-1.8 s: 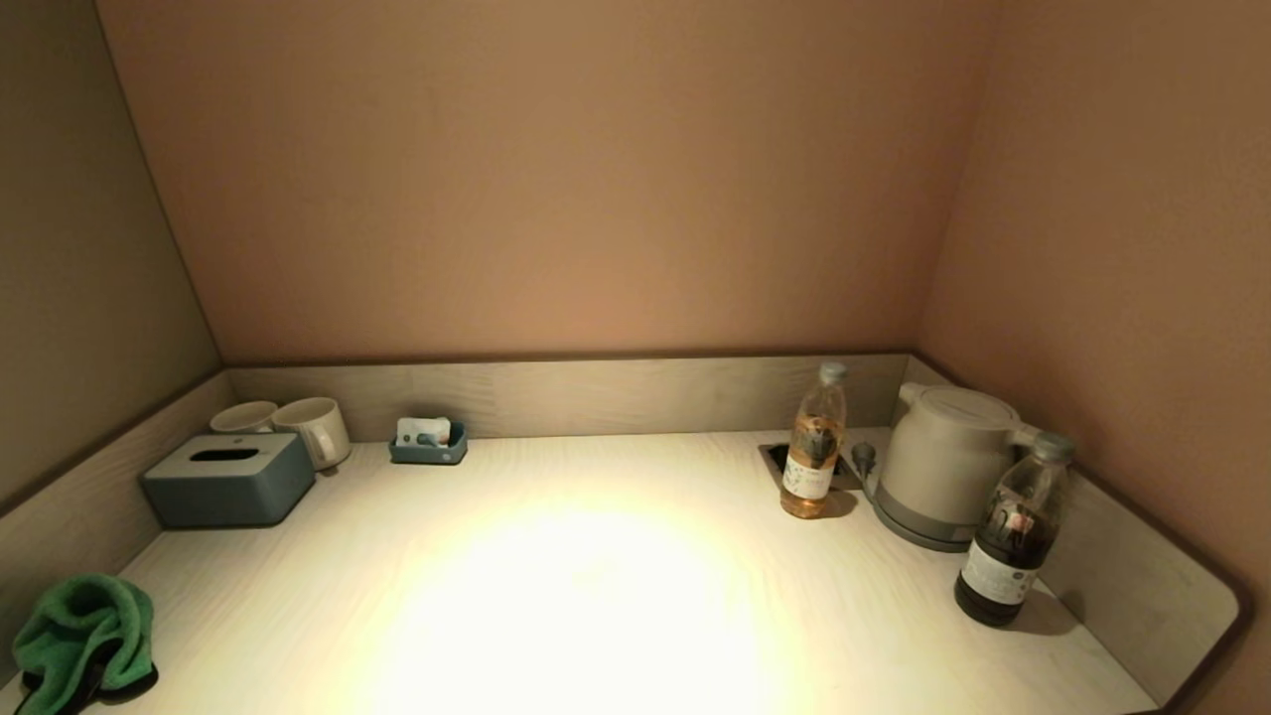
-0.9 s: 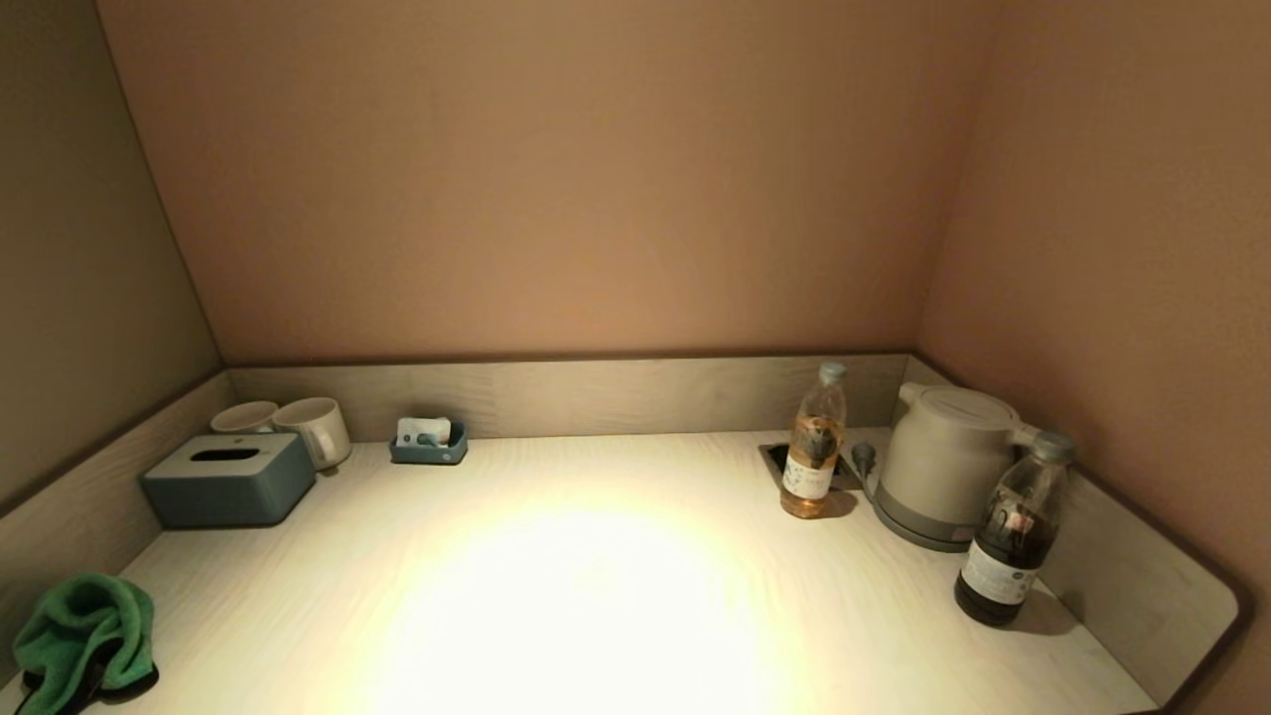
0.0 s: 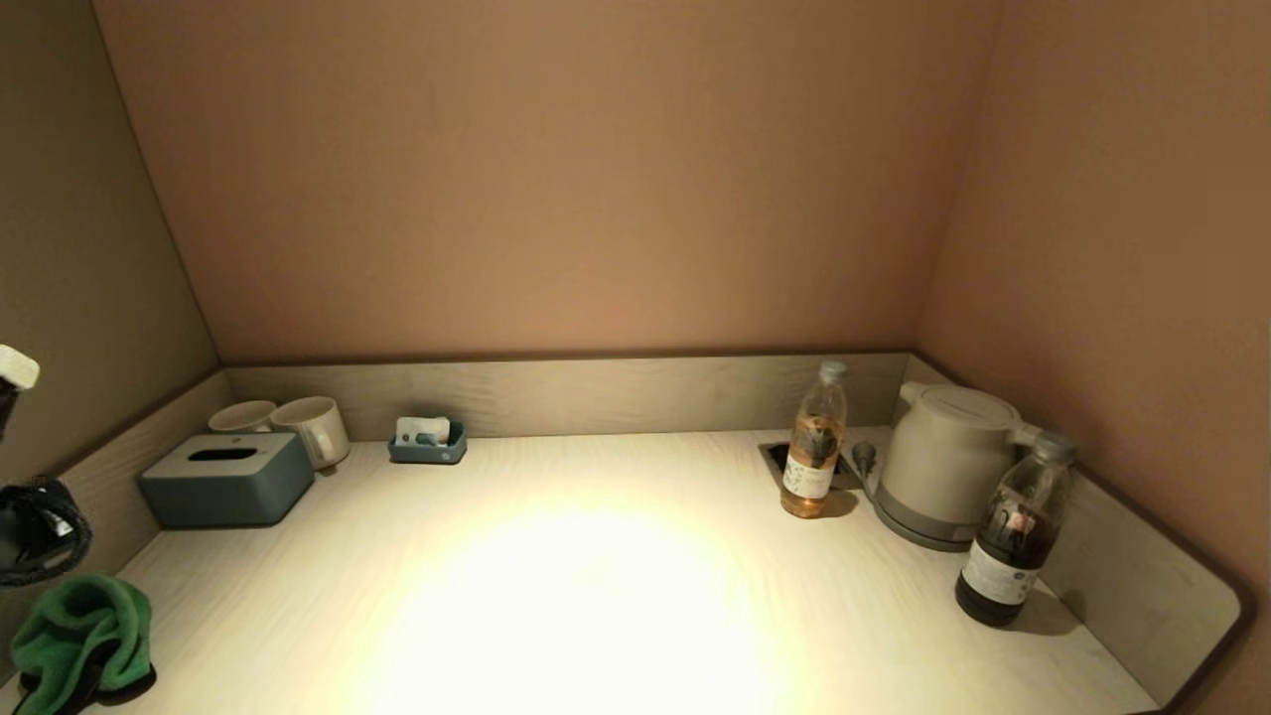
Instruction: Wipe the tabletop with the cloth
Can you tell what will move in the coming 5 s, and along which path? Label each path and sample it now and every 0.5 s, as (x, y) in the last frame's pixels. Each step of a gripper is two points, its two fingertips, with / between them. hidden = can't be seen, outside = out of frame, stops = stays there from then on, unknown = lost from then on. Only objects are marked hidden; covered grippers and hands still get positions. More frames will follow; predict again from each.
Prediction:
green cloth: (83, 643) (83, 643) (83, 643) (83, 643) (83, 643) (83, 643) (85, 646) (89, 648) (107, 648) (124, 635) (181, 564)
robot's left gripper: (51, 547)/(56, 544) (91, 588)/(95, 586) (83, 604)/(146, 572) (70, 604)/(167, 552) (56, 613)/(162, 553) (55, 626)/(158, 562) (69, 647)/(171, 583) (74, 658)/(176, 594) (101, 642)/(155, 608) (136, 604)/(146, 597) (165, 542)/(175, 535)

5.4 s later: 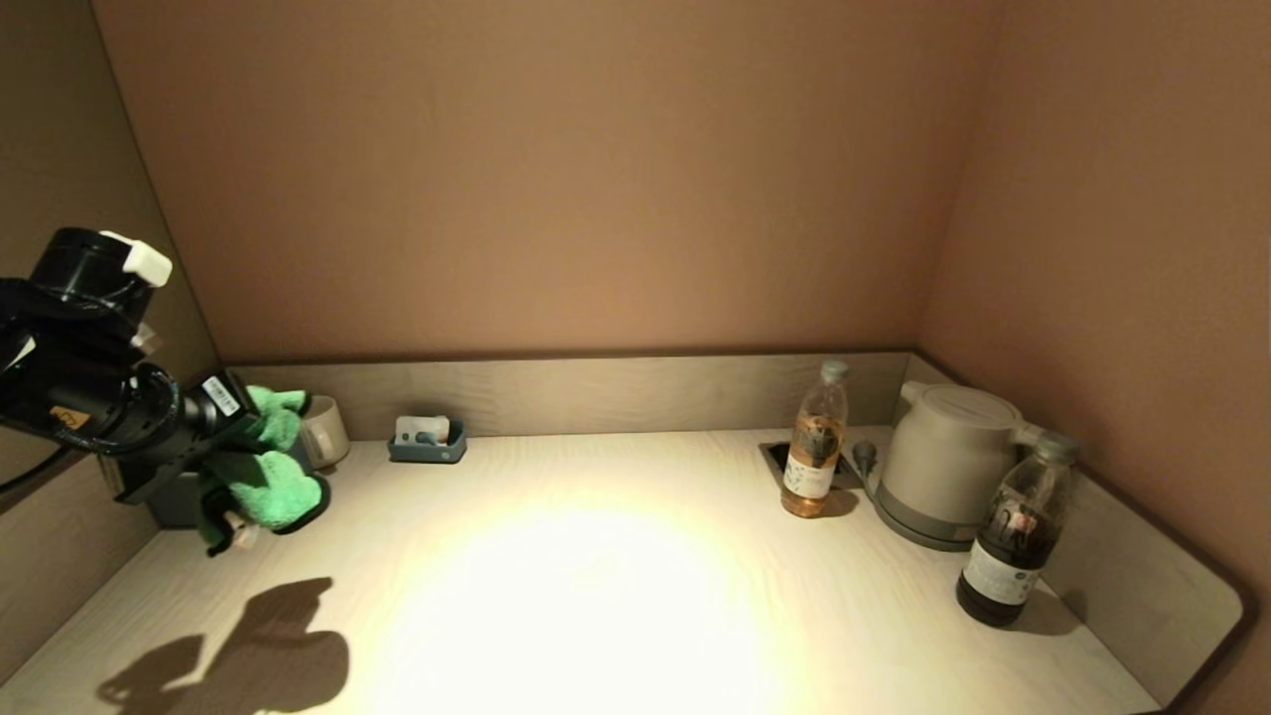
green cloth: (258, 471) (433, 430) (513, 476) (587, 529) (592, 552) (581, 559) (543, 565) (542, 573) (588, 582) (634, 592) (616, 551)
robot's left gripper: (272, 443)/(281, 436) (442, 403)/(451, 399) (579, 450)/(587, 449) (602, 502)/(610, 503) (607, 527)/(615, 527) (586, 539)/(594, 539) (546, 531)/(554, 531) (528, 568)/(536, 566) (602, 596)/(611, 595) (652, 555)/(661, 555) (633, 522)/(641, 522)

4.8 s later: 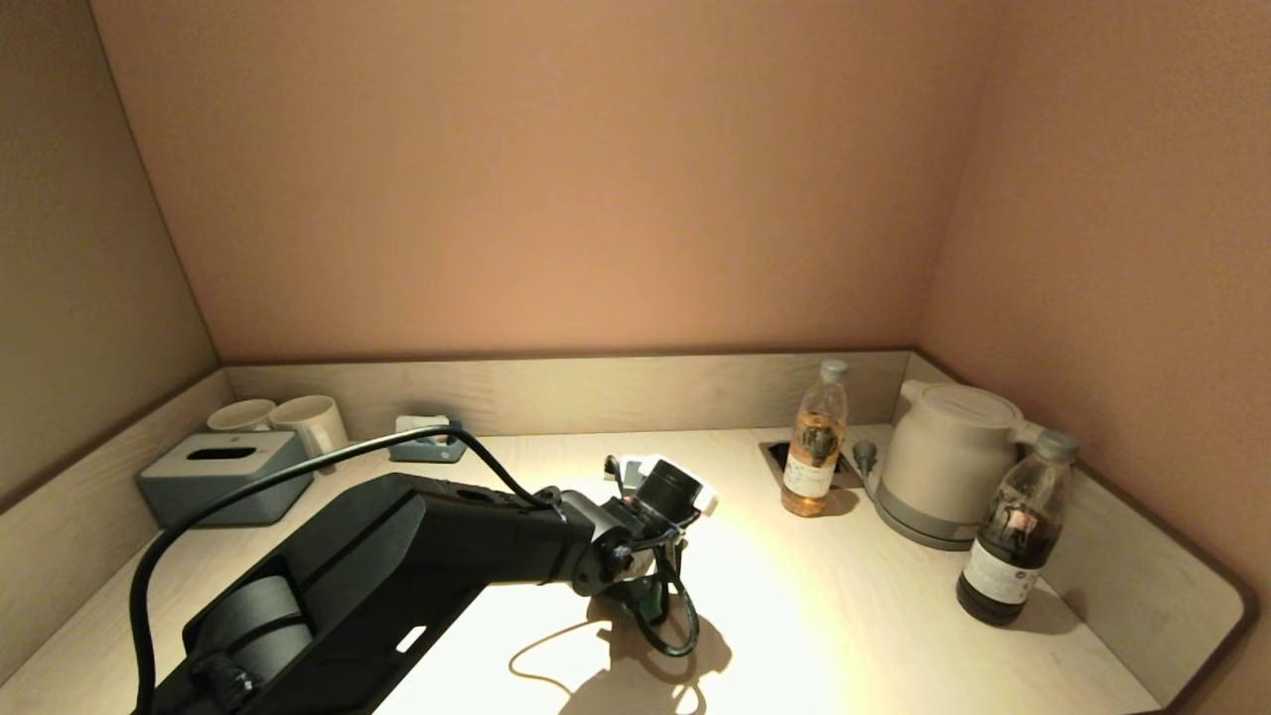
green cloth: (633, 574) (592, 522) (568, 548) (616, 569) (607, 555) (562, 550) (569, 577) (626, 608) (627, 576) (587, 535) (544, 539)
robot's left gripper: (645, 535)/(653, 535) (602, 488)/(610, 488) (582, 522)/(589, 522) (625, 552)/(633, 552) (622, 542)/(631, 542) (569, 525)/(577, 526) (567, 555)/(575, 555) (637, 603)/(646, 605) (642, 551)/(651, 552) (578, 513)/(585, 513) (538, 528)/(546, 528)

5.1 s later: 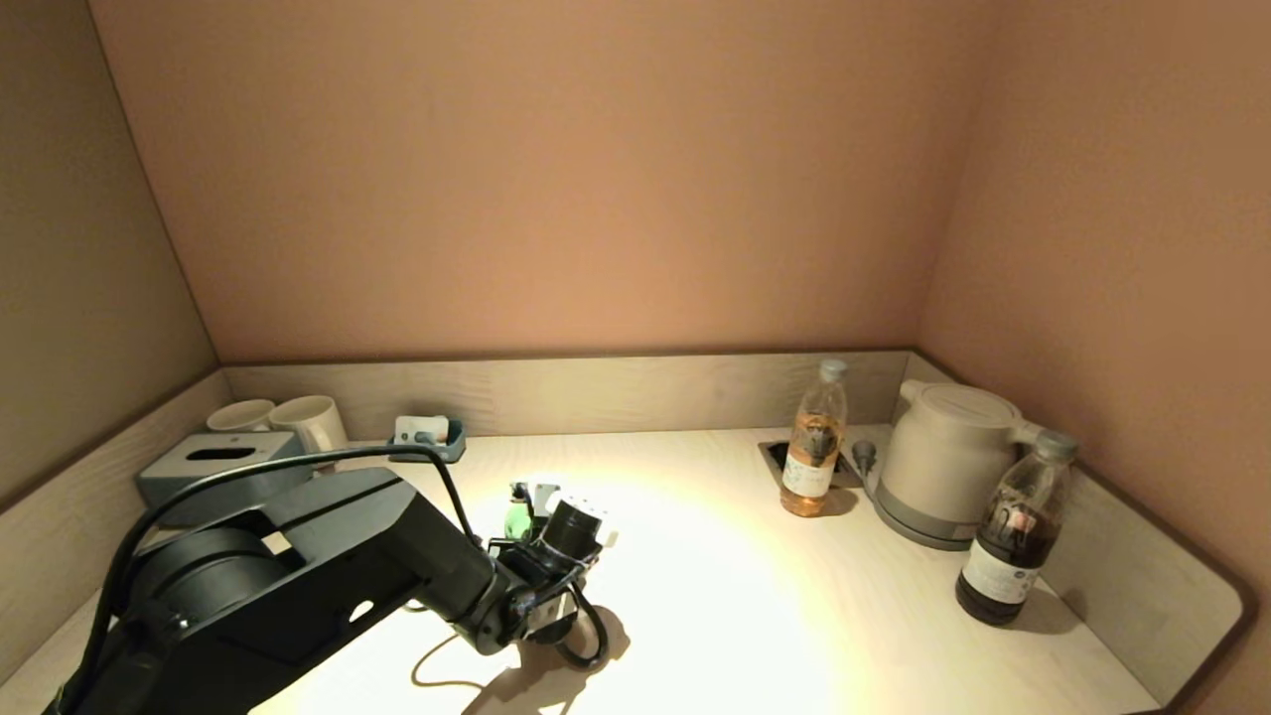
green cloth: (532, 540) (549, 616) (623, 618) (636, 572) (576, 522) (516, 496) (514, 547) (549, 622) (592, 652) (591, 624) (572, 605)
robot's left gripper: (532, 533)/(540, 533) (556, 614)/(565, 615) (630, 609)/(640, 611) (644, 554)/(653, 555) (565, 500)/(572, 500) (520, 483)/(527, 482) (506, 527)/(514, 527) (558, 621)/(567, 623) (618, 638)/(627, 641) (654, 584)/(663, 587) (566, 591)/(575, 592)

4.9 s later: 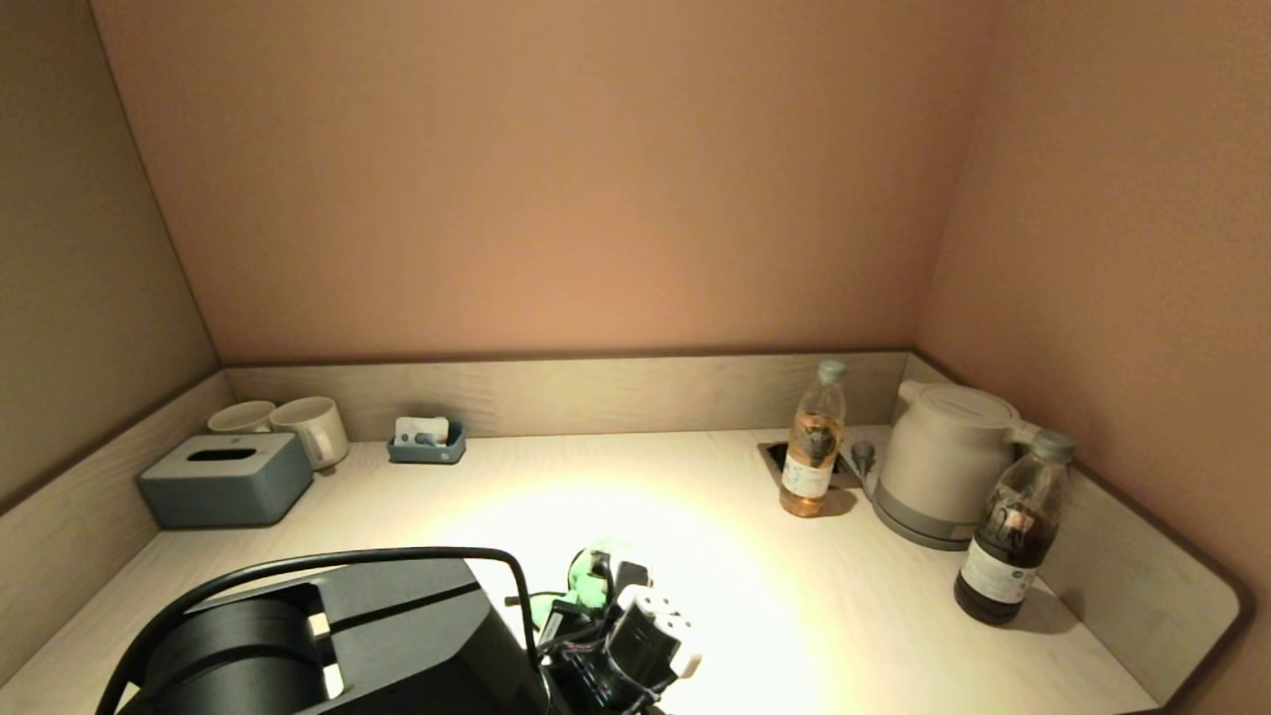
green cloth: (590, 604) (531, 610) (504, 607) (506, 580) (397, 409) (166, 407) (111, 482) (139, 520) (85, 536) (67, 577) (81, 595)
robot's left gripper: (590, 588)/(598, 590) (539, 595)/(548, 596) (494, 599)/(503, 600) (505, 570)/(516, 571) (387, 389)/(400, 389) (154, 374)/(169, 372) (105, 454)/(119, 451) (153, 491)/(166, 488) (99, 507)/(113, 503) (74, 550)/(87, 545) (88, 564)/(100, 559)

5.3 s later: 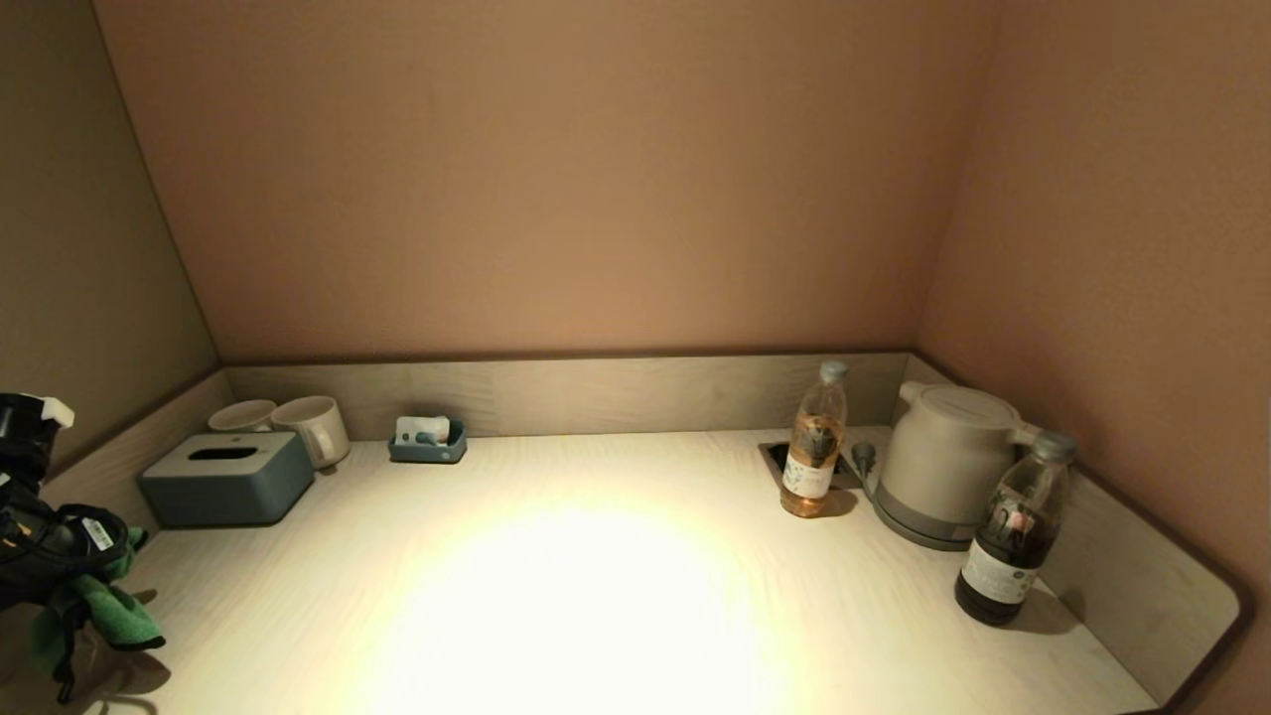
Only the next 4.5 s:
green cloth: (91, 606) (110, 620) (129, 634) stops
robot's left gripper: (84, 575)/(121, 557) (56, 576)/(141, 531) (43, 557)/(138, 495) (42, 498)/(105, 457) (39, 402)/(43, 400) outside outside outside outside outside

